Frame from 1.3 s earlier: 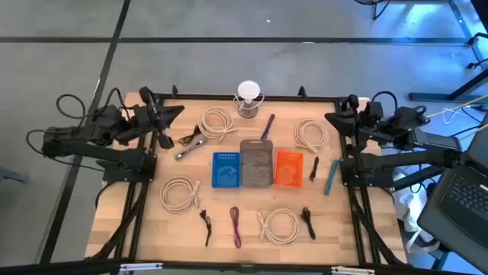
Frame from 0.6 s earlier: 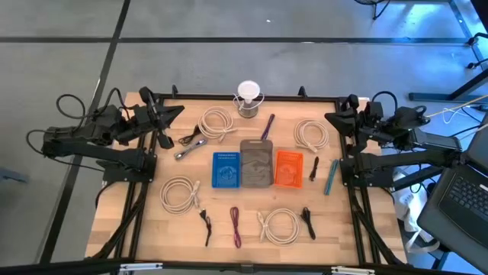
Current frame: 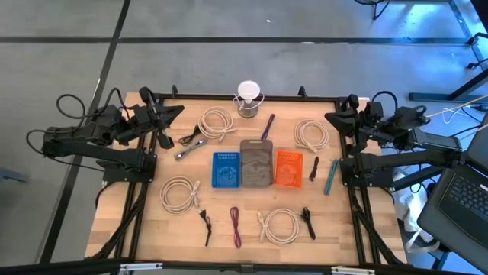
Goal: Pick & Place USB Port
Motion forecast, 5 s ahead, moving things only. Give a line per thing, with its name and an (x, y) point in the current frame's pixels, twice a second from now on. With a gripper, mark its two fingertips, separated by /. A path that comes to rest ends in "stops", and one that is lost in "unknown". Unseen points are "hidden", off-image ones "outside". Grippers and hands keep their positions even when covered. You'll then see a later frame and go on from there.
white coiled cable: (311, 135) (311, 135) (311, 135) (311, 135) (311, 135) (311, 135) (311, 135) (312, 135) (312, 135) (309, 134) (301, 132)
robot's left gripper: (186, 107)/(186, 107) (183, 102)/(184, 102) (184, 103)/(184, 103) (184, 104)/(184, 104) (190, 108)/(190, 109) (193, 111)/(193, 111) stops
robot's right gripper: (325, 116)/(325, 115) (318, 111)/(318, 110) (338, 110)/(340, 108) (331, 124)/(337, 116) (319, 134)/(325, 126) (316, 144)/(321, 137) (308, 143)/(314, 137) (306, 147)/(312, 140) (305, 149)/(309, 144) (310, 142)/(311, 140) (312, 131)/(314, 129)

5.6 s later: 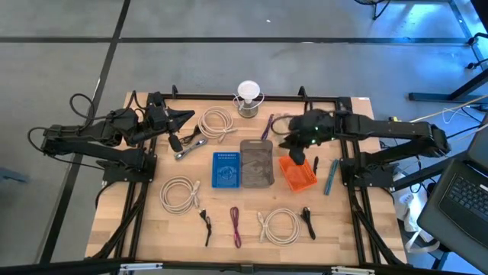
white coiled cable: (291, 129) (263, 146) (252, 157) (251, 160) (251, 159) (249, 162) (249, 165) (251, 166) stops
robot's left gripper: (195, 112)/(195, 112) (195, 113)/(195, 113) (195, 113)/(196, 113) (196, 116)/(196, 116) (196, 116)/(196, 116) (196, 116)/(196, 117) (196, 119)/(196, 119) (195, 135)/(195, 135) (189, 141)/(192, 145) (187, 145)/(190, 150) (188, 146)/(190, 151)
robot's right gripper: (278, 146)/(279, 143) (258, 168)/(258, 165) (244, 174)/(244, 172) (241, 174)/(242, 172) (243, 171)/(244, 169) (240, 174)/(244, 166) (256, 161)/(260, 150) (286, 136)/(292, 126) (288, 135)/(294, 125) stops

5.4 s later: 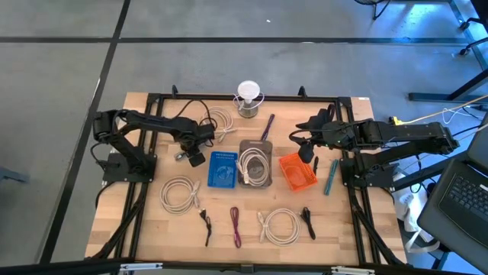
gray bundled cable: (191, 149) (194, 141) (222, 126) (243, 126) (263, 131) (269, 132) (283, 138) (300, 145) (298, 156) (291, 164) (282, 166)
robot's left gripper: (189, 150)/(190, 152) (191, 144)/(192, 145) (229, 126)/(229, 127) (246, 129)/(246, 130) (267, 136)/(267, 137) (273, 137)/(272, 138) (270, 133)/(268, 139) (249, 126)/(249, 134) (246, 123)/(247, 130) stops
robot's right gripper: (290, 137)/(296, 126) (290, 137)/(296, 126) (285, 133)/(291, 122) (271, 133)/(275, 119) (266, 135)/(269, 121) (267, 130)/(268, 126) (283, 118)/(284, 117) (297, 145)/(297, 145) (294, 155)/(295, 155) (289, 163)/(289, 162) (278, 160)/(278, 160)

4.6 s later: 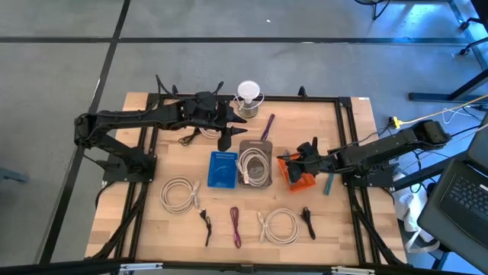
gray bundled cable: (290, 165) (280, 166) (284, 169) stops
black bundled cable: (315, 169) (314, 169) (314, 169) (314, 169) (314, 169) (314, 169) (314, 169) hidden hidden hidden (278, 140)
robot's left gripper: (246, 123)/(247, 130) (247, 123)/(247, 131) (246, 124)/(246, 131) (246, 123)/(247, 131) (246, 124)/(246, 131) (244, 125)/(245, 133) (244, 125)/(245, 133) (244, 126)/(244, 133) (243, 127)/(243, 134) (243, 126)/(244, 134) (258, 132)/(256, 141)
robot's right gripper: (286, 163)/(286, 163) (278, 159)/(278, 159) (283, 165)/(284, 165) (281, 166)/(283, 165) (281, 167)/(284, 165) (311, 161)/(314, 160) (316, 167)/(319, 166) (315, 170)/(318, 169) (316, 168)/(316, 168) (316, 147)/(316, 147) (288, 139)/(288, 139)

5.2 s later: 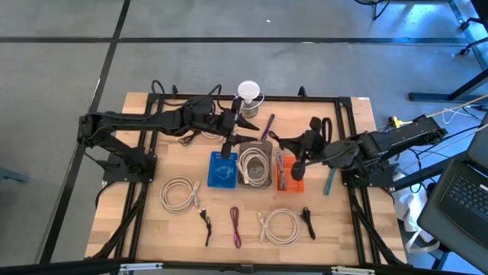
black bundled cable: (278, 140) (265, 135) (257, 135) (255, 135) (226, 132) hidden hidden hidden hidden (225, 171) (225, 171)
robot's left gripper: (259, 131)/(258, 139) (261, 130)/(259, 139) (261, 129)/(259, 138) (259, 133)/(259, 135) (230, 125)/(231, 126) (222, 141)/(223, 142) (224, 158)/(225, 159) (227, 166)/(227, 167) (226, 166)/(228, 168) (227, 166)/(232, 171) (226, 150)/(230, 156)
robot's right gripper: (279, 141)/(279, 141) (266, 135)/(266, 135) (258, 135)/(258, 135) (263, 132)/(263, 131) (304, 122)/(308, 117) (319, 122)/(323, 119) stops

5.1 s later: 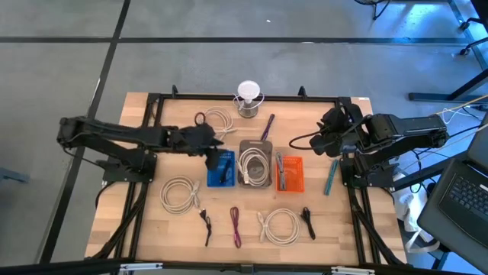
white coiled cable: (217, 123) (217, 123) (217, 123) (217, 123) (217, 123) (217, 123) (217, 123) (217, 123) (213, 122) (211, 114) (218, 99)
robot's left gripper: (224, 143)/(227, 151) (209, 114)/(214, 122) (208, 113)/(214, 121) (208, 113)/(213, 120) (208, 112)/(213, 120) (207, 114)/(212, 122) (201, 121)/(204, 129) (209, 124)/(207, 132) (209, 130)/(206, 137) (208, 125)/(208, 125) (220, 115)/(220, 116)
robot's right gripper: (318, 123)/(321, 120) (300, 126)/(303, 123) (282, 111)/(284, 109) (276, 115)/(278, 113) (274, 116)/(277, 115) (267, 122)/(273, 120) (282, 123)/(288, 117) (291, 115)/(298, 109) (292, 115)/(298, 109) (293, 113)/(299, 106) (284, 112)/(290, 104)

